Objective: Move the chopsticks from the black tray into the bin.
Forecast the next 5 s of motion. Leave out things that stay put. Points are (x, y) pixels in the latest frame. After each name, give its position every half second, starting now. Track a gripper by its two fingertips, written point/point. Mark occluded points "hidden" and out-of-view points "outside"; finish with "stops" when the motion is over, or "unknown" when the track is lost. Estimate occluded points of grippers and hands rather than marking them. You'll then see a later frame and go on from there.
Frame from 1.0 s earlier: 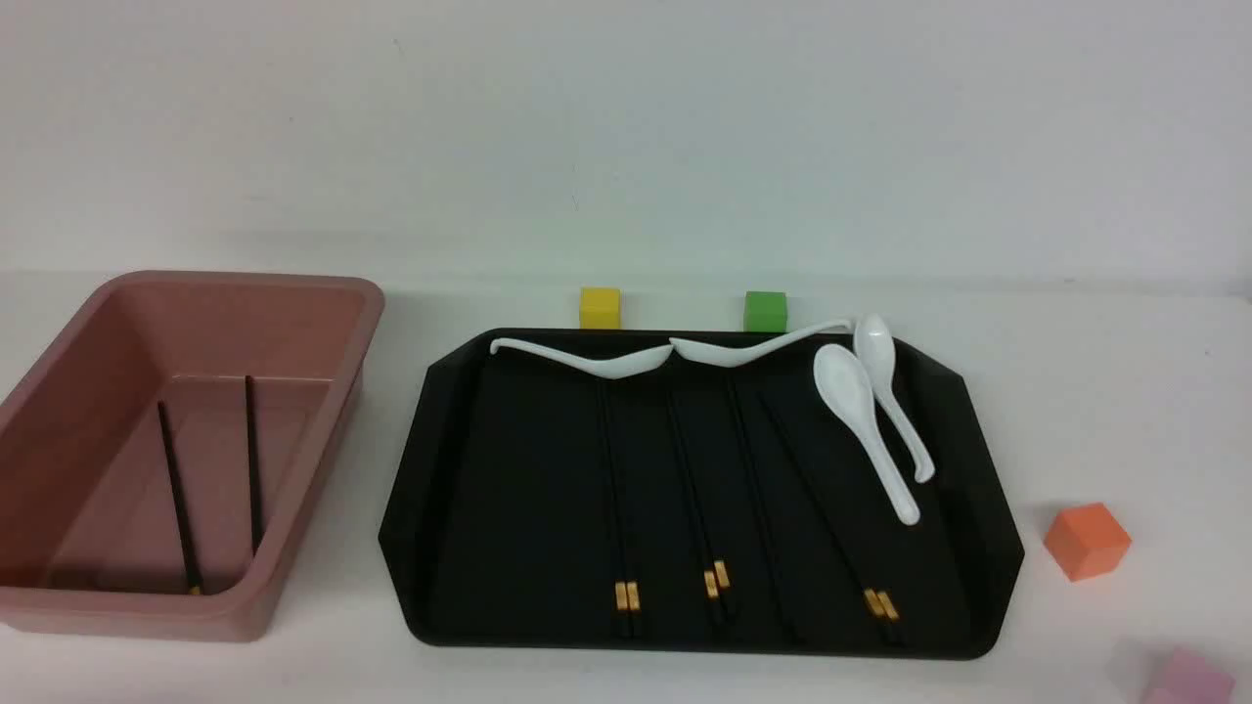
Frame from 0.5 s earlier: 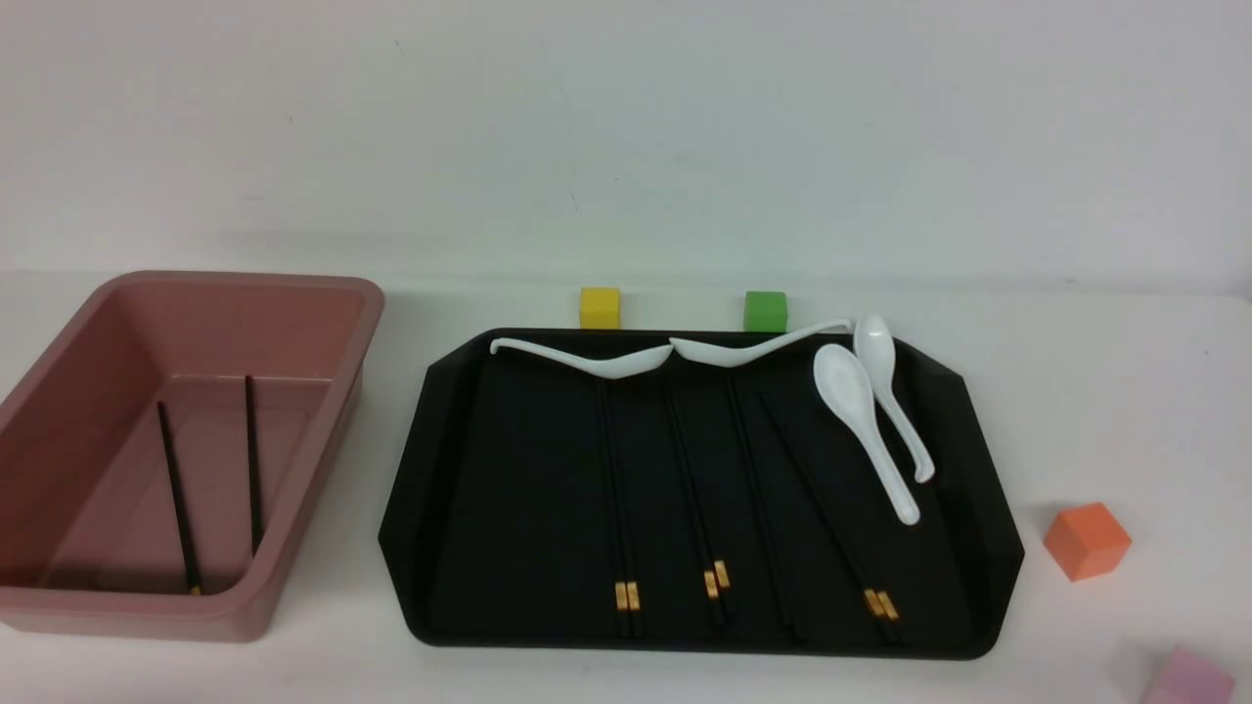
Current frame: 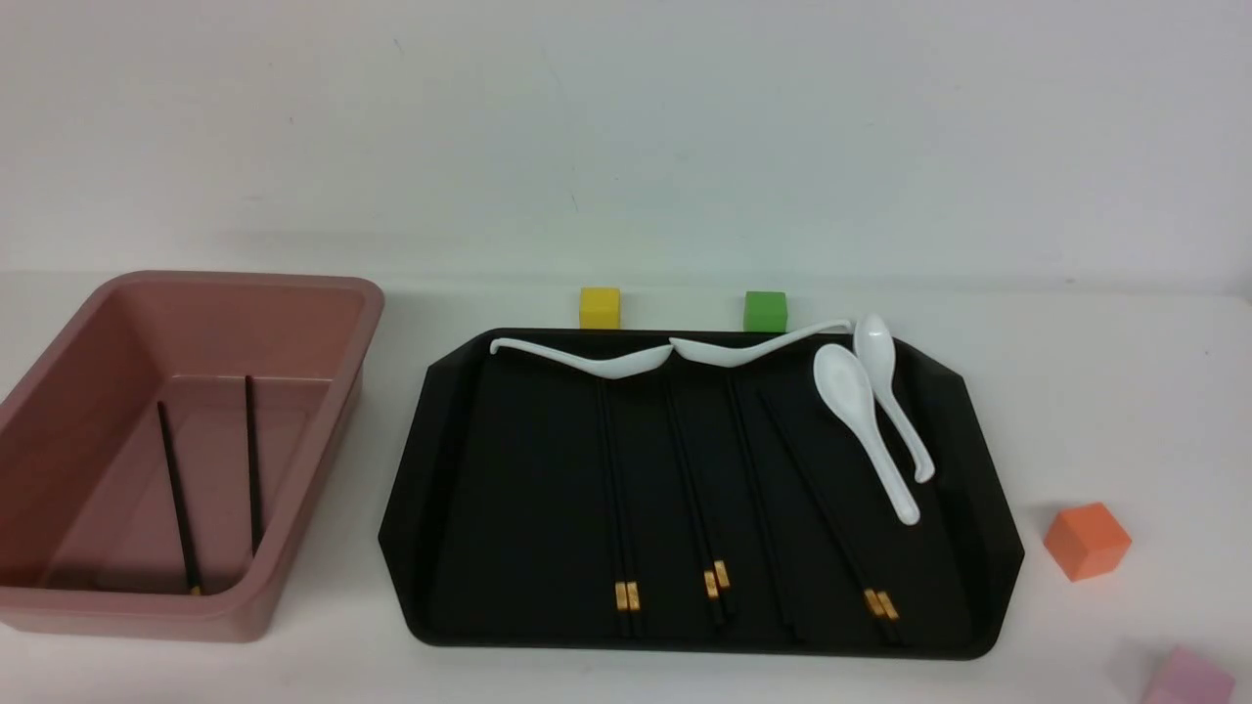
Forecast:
black chopstick with gold band: (610, 505) (610, 505) (610, 505) (610, 505) (610, 505) (610, 505) (610, 505) (610, 505) (643, 432) (585, 272) (280, 375)
black chopstick with gold band: (622, 505) (622, 505) (622, 505) (622, 505) (622, 505) (622, 505) (621, 505) (620, 505) (654, 432) (597, 272) (292, 374)
robot's left gripper: outside outside (63, 647)/(35, 627) (285, 359)/(285, 359) (559, 527)/(559, 527) (666, 533)/(673, 533) (610, 539)/(658, 541) (598, 555)/(634, 554) (622, 553)/(641, 552) (589, 303)/(611, 299) (194, 443)/(218, 436)

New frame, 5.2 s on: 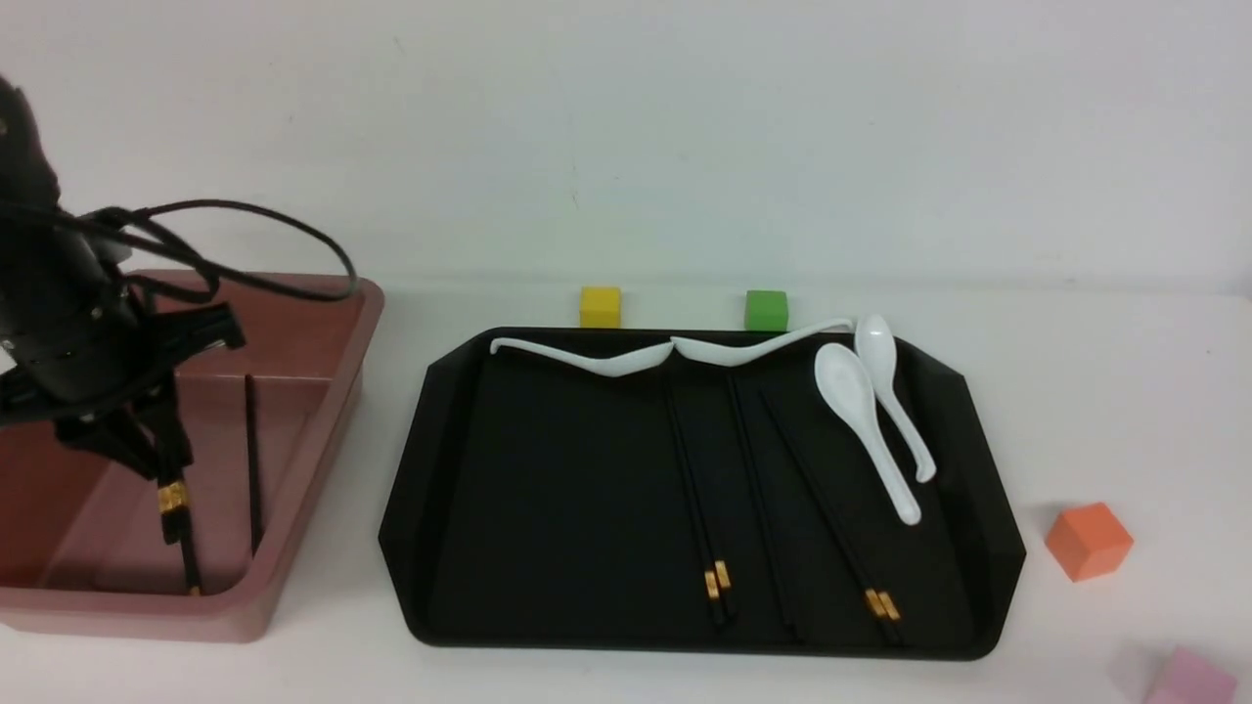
black chopstick with gold band: (159, 417) (182, 476) (188, 494) stops
black chopstick with gold band: (170, 415) (202, 463) (220, 481) stops
robot's left gripper: (161, 462)/(183, 453) (180, 492)/(209, 479) (151, 471)/(166, 466) (86, 443)/(86, 443) (45, 559)/(45, 559) outside outside outside outside stops

